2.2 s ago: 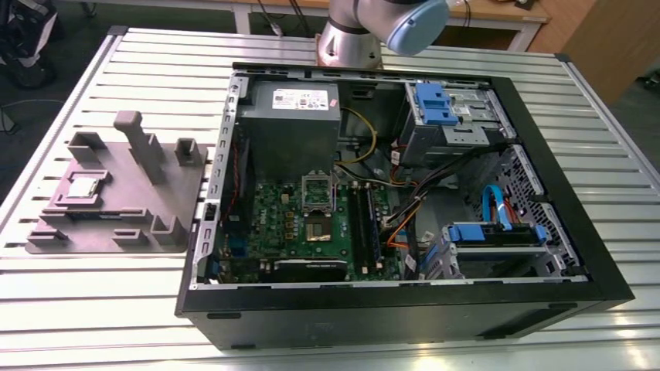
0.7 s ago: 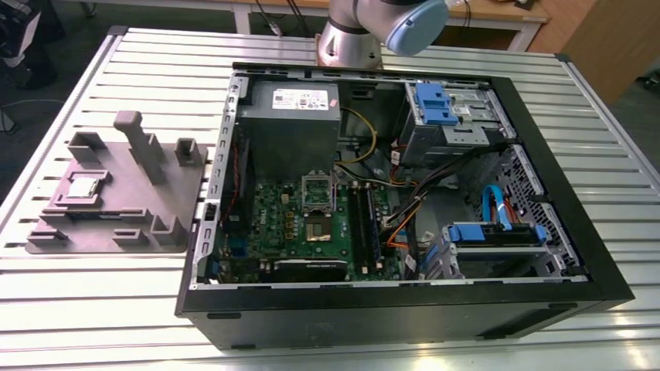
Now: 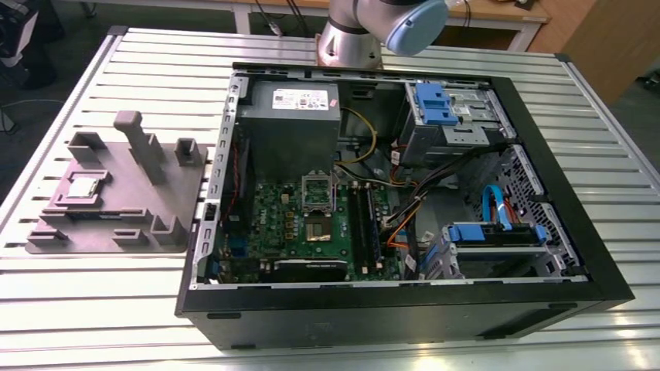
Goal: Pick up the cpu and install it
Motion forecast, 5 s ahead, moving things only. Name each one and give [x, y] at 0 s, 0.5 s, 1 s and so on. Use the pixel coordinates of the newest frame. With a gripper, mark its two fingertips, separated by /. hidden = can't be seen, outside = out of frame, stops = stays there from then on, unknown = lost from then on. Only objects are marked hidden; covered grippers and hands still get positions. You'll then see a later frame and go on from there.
gripper: [25, 92]/[25, 92] [24, 92]/[24, 92] [19, 92]/[19, 92] [16, 93]/[16, 93] [15, 93]/[15, 93] [13, 93]/[13, 93] [13, 93]/[13, 93] [18, 93]/[7, 93] [25, 93]/outside [31, 94]/outside [33, 96]/outside

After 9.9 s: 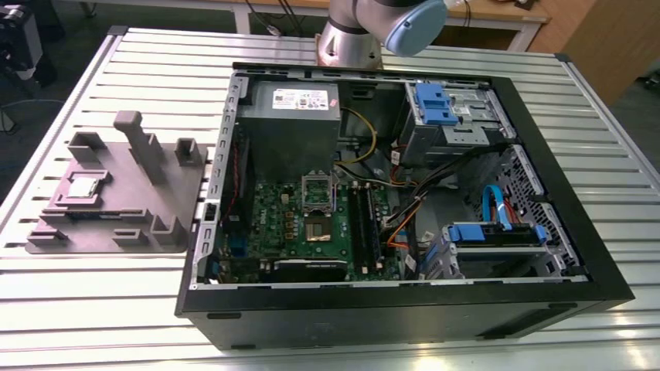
gripper: [38, 104]/outside [39, 106]/outside [40, 112]/[0, 114] [45, 118]/[5, 119] [48, 122]/[10, 124] [50, 124]/[12, 125] [50, 124]/[12, 126] [51, 124]/[13, 126] [53, 127]/[15, 129] [54, 132]/[16, 134] [55, 135]/[17, 137]

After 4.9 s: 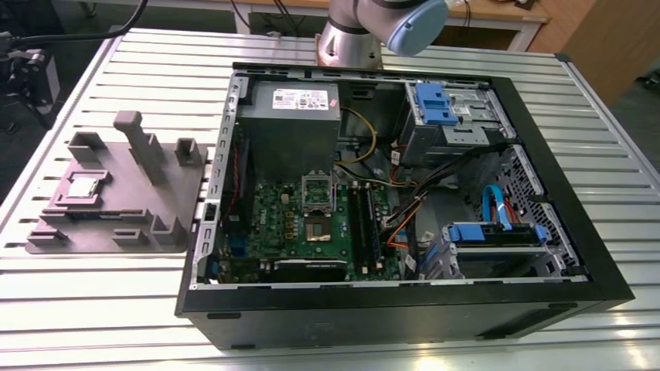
gripper: [55, 134]/[17, 136] [55, 136]/[18, 138] [56, 136]/[18, 138] [56, 137]/[19, 138] [56, 137]/[19, 138] [56, 137]/[19, 138] [57, 138]/[20, 140] [60, 142]/[23, 144] [63, 148]/[27, 150] [66, 151]/[30, 153] [66, 152]/[31, 154]

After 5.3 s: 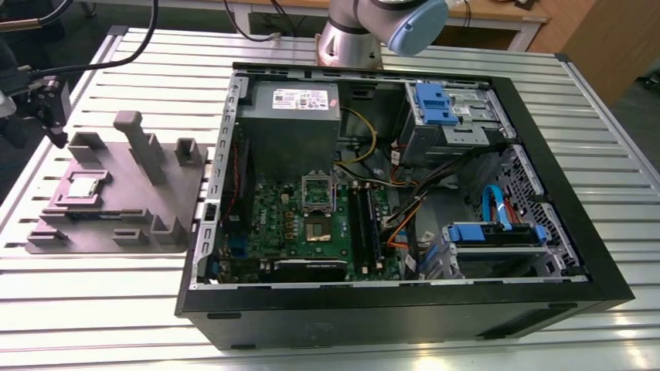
gripper: [67, 152]/[31, 154] [67, 153]/[31, 155] [68, 153]/[32, 155] [68, 154]/[33, 156] [69, 155]/[34, 157] [69, 155]/[34, 157] [70, 156]/[35, 158] [71, 156]/[36, 158] [74, 158]/[39, 160] [76, 161]/[42, 163] [78, 164]/[43, 166]

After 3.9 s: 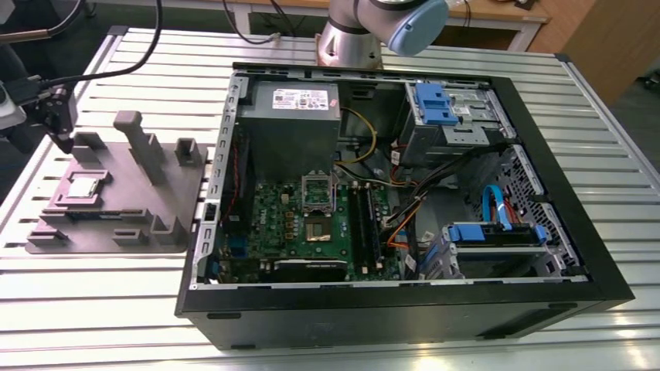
gripper: [73, 158]/[38, 160] [76, 160]/[41, 162] [77, 163]/[43, 165] [79, 165]/[45, 167] [79, 166]/[45, 168] [80, 166]/[46, 168] [80, 166]/[46, 168] [81, 167]/[47, 170] [84, 171]/[50, 173] [87, 175]/[54, 177] [87, 176]/[55, 178]

